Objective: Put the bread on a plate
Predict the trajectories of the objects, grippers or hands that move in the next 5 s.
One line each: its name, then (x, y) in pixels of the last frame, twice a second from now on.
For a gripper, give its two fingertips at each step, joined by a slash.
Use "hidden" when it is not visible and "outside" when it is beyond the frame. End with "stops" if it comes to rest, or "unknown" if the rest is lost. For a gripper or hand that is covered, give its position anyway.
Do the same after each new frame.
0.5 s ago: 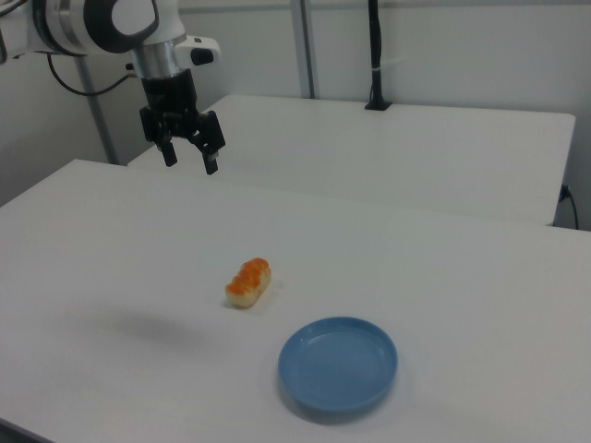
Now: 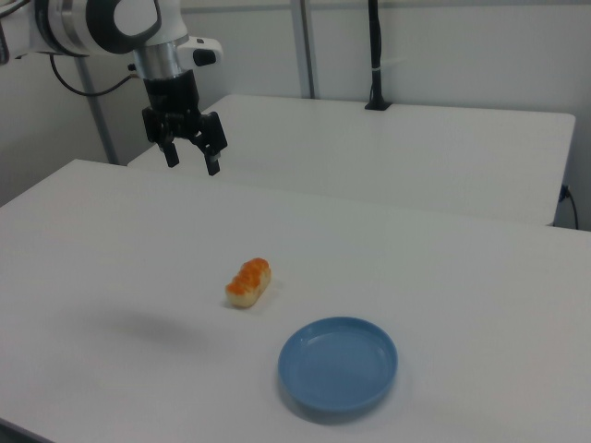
bread loaf with orange crust: (248, 282) (248, 282) (248, 282) (248, 282) (248, 282) (248, 282) (247, 282) (247, 282) (246, 282) (247, 279) (261, 276)
gripper: (215, 174)/(178, 167) (216, 174)/(178, 167) (222, 180)/(184, 173) (234, 188)/(196, 180) (250, 210)/(213, 202) (265, 239)/(227, 232) (266, 274)/(228, 269) (268, 288)/(231, 284) (264, 293)/(235, 290) (259, 293)/(245, 292) (271, 280)/(256, 279)

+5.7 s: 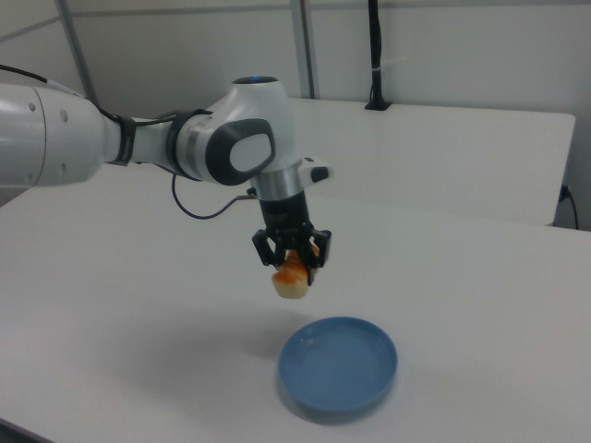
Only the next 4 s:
bread loaf with orange crust: (296, 270) (319, 309) (335, 338) (344, 359) stops
gripper: (312, 285)/(294, 284) (340, 324)/(319, 323) (357, 360)/(333, 358) (369, 362)/(323, 359) (369, 341)/(320, 337) (356, 263)/(307, 255) (321, 213)/(277, 205) (244, 180)/(204, 175) (214, 175)/(175, 169)

